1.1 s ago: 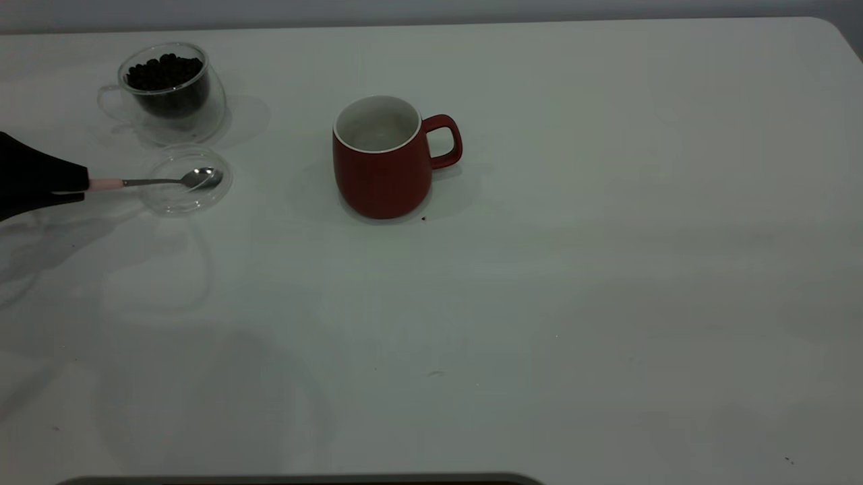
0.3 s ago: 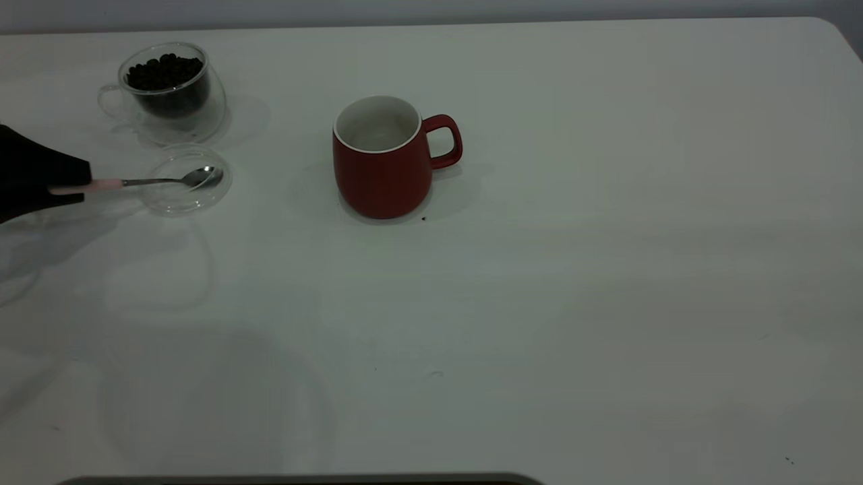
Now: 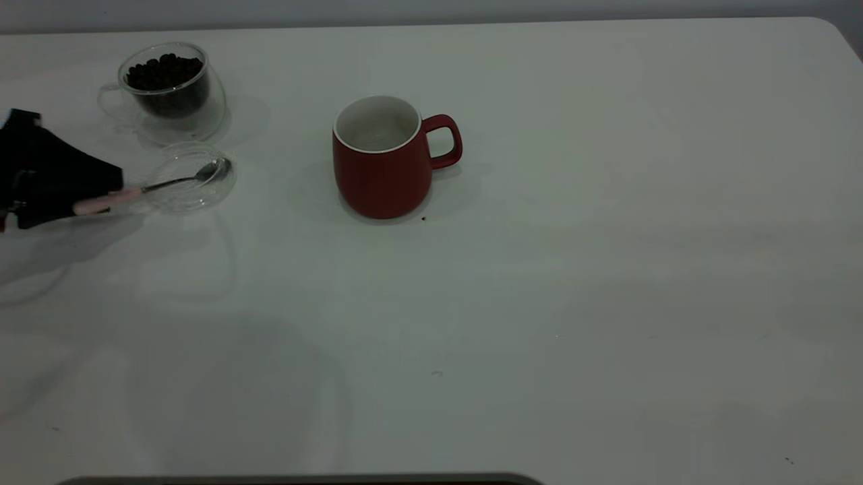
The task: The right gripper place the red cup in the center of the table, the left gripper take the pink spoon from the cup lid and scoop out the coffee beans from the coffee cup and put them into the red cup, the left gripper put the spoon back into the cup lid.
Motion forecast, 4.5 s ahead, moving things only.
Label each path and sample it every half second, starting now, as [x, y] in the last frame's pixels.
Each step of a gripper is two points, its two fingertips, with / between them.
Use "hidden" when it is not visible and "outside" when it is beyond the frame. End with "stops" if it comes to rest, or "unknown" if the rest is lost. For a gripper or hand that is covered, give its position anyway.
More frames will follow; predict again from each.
robot's left gripper: [121, 223]/[134, 202] [120, 224]/[134, 202] [38, 151]/[57, 131] outside outside outside outside outside outside outside

